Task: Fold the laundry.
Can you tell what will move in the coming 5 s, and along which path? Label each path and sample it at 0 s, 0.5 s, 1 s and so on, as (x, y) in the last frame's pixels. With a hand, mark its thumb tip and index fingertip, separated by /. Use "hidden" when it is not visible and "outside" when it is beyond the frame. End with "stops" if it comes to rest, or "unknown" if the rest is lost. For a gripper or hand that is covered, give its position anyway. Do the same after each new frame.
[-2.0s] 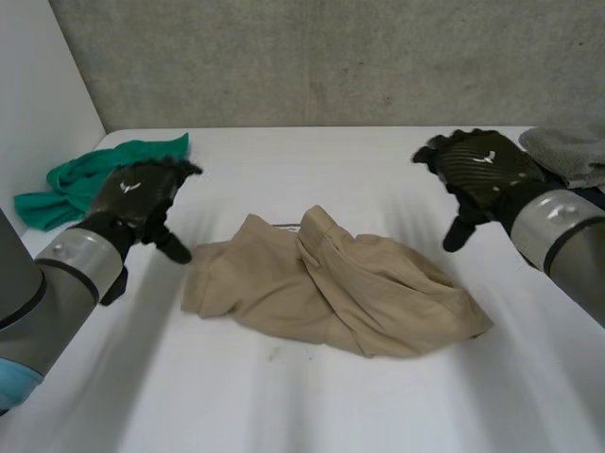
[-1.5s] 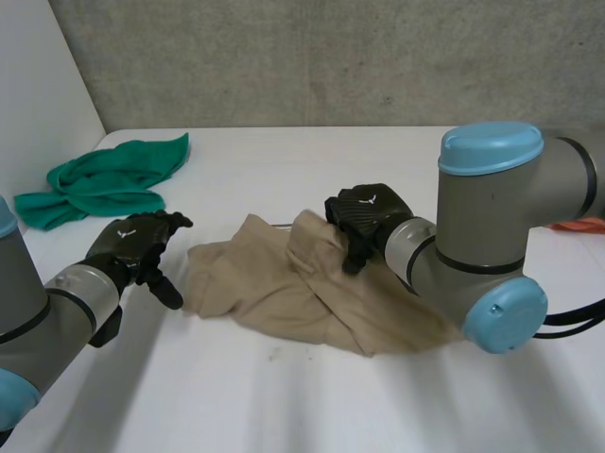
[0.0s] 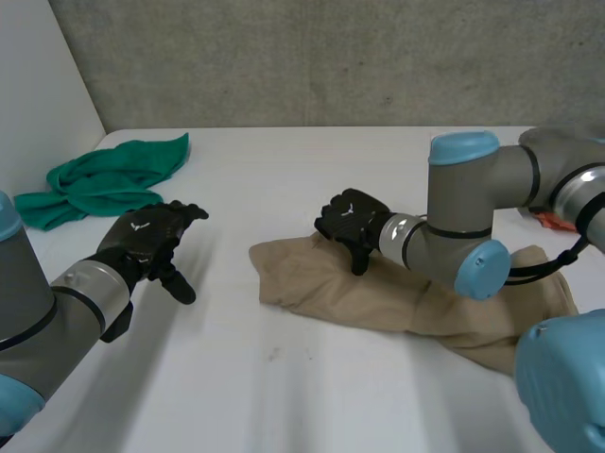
tan shorts: (421, 295) (423, 274) (428, 295) (427, 302) (425, 310) (327, 158) (292, 201) (295, 234) (292, 253) (296, 255) (302, 145)
left robot hand: (191, 299)/(206, 215) (221, 270)/(238, 192) (275, 281)/(288, 250) (273, 295)/(287, 259) (270, 310)/(286, 268) (212, 67)/(223, 46) (259, 177)/(281, 136) (286, 288)/(321, 235) (291, 359)/(333, 299) (273, 336)/(310, 277) (182, 92)/(205, 61)
right robot hand: (358, 271)/(320, 229) (364, 192)/(331, 158) (389, 259)/(354, 225) (379, 268)/(331, 232) (368, 277)/(308, 240) outside (435, 194)/(400, 110) (415, 223)/(370, 145) (400, 257)/(350, 189) (384, 266)/(363, 232) (441, 82)/(427, 62)

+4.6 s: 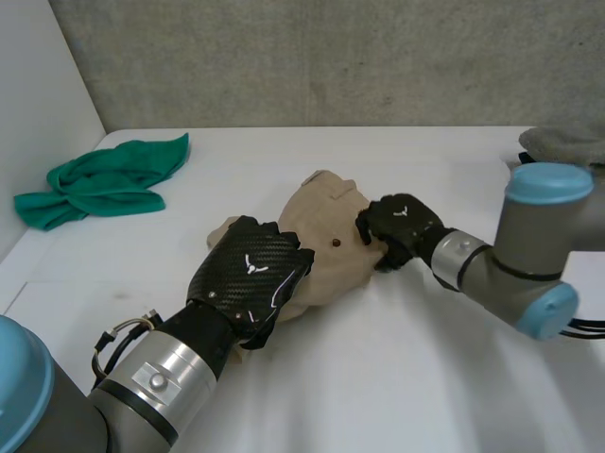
tan shorts: (298, 255) (302, 118) (317, 168) (331, 219) (345, 269) (340, 271) (336, 274) (348, 259) (354, 269) (343, 151) (334, 143)
left robot hand: (269, 328)/(304, 269) (161, 33)/(180, 9) (185, 116)/(206, 70) (209, 199)/(233, 130) (233, 282)/(259, 190) (248, 336)/(267, 271) (263, 390)/(274, 353) (213, 297)/(224, 269) (233, 288)/(253, 250) (215, 140)/(227, 109) (203, 154)/(218, 119)
right robot hand: (380, 266)/(366, 241) (456, 36)/(442, 17) (461, 110)/(437, 72) (466, 184)/(431, 126) (472, 258)/(425, 181) (470, 279)/(436, 228) (468, 300)/(447, 276) (518, 277)/(509, 260) (492, 301)/(466, 268) (479, 138)/(464, 106) (466, 141)/(449, 108)

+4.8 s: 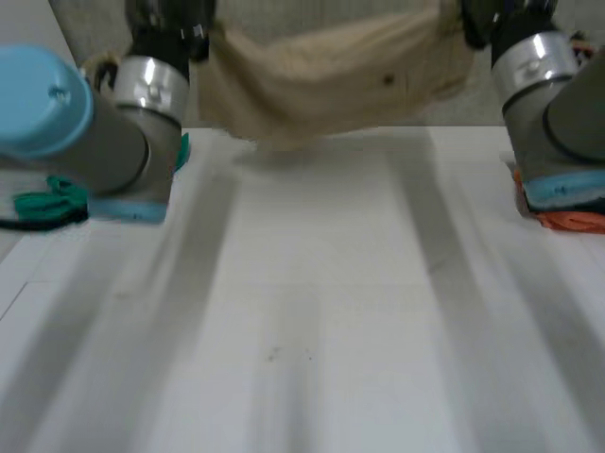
tan shorts: (336, 80) (333, 238) (336, 257) (340, 229) (340, 229) (340, 237) (339, 247) (338, 255) (338, 255) (339, 249) (345, 222)
left robot hand: (204, 52)/(212, 24) (200, 307)/(227, 262) (225, 241)/(252, 193) (282, 123)/(283, 75) (275, 214)/(293, 129) (265, 222)/(286, 128) (255, 209)/(275, 114) (260, 216)/(279, 126) (311, 274)/(333, 201) (301, 222)/(345, 129) (300, 237)/(354, 142)
right robot hand: (472, 40)/(463, 9) (457, 293)/(428, 257) (470, 244)/(451, 210) (438, 176)/(432, 149) (454, 266)/(437, 212) (416, 281)/(389, 216) (365, 277)/(327, 204) (335, 274)/(295, 198) (384, 270)/(364, 204) (399, 252)/(374, 177) (392, 220)/(371, 159)

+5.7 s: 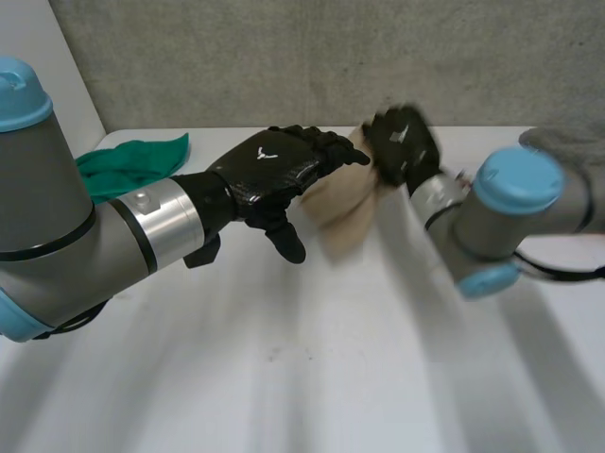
tan shorts: (352, 184) (436, 173) (521, 161) (582, 155) (579, 154) stops
green towel: (106, 182) (106, 182) (106, 182) (106, 182) (106, 182) (106, 182) (117, 181) (144, 180) (255, 265) (280, 288) (277, 289)
left robot hand: (299, 259)/(367, 160) (297, 260)/(365, 161) (296, 261)/(363, 163) (295, 260)/(360, 161) (214, 210)/(253, 120) (133, 160)/(145, 78) (112, 174)/(127, 134) (160, 143)/(175, 113) (265, 213)/(301, 121) (236, 277)/(267, 189) (170, 332)/(188, 269)
right robot hand: (383, 175)/(367, 134) outside outside outside outside (429, 261)/(394, 178) (444, 313)/(409, 233) (451, 318)/(419, 239) (462, 310)/(435, 229) (454, 319)/(427, 237) (441, 332)/(412, 249)

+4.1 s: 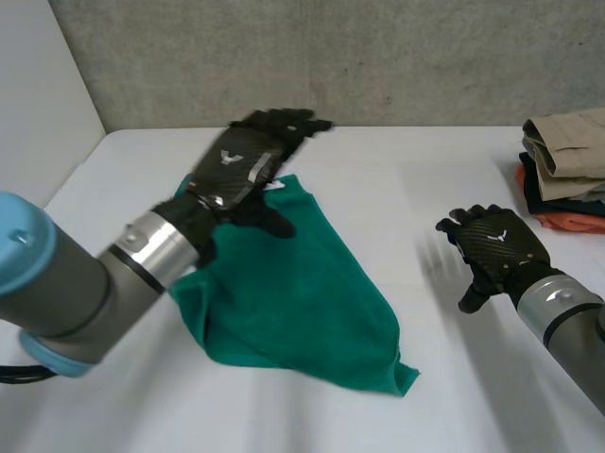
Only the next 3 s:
green towel: (282, 287) (279, 288) (277, 289) (277, 289) (277, 289) (271, 274) (197, 273)
left robot hand: (289, 232)/(330, 125) (223, 288)/(251, 205) (174, 327)/(191, 268) (190, 306)/(204, 263) (196, 310)/(215, 258) (187, 271)/(205, 226) (192, 162)/(209, 117)
right robot hand: (464, 308)/(439, 226) (452, 321)/(424, 239) (439, 329)/(409, 246) (421, 312)/(388, 234) (397, 306)/(360, 238) (390, 311)/(352, 243) (289, 394)/(230, 331)

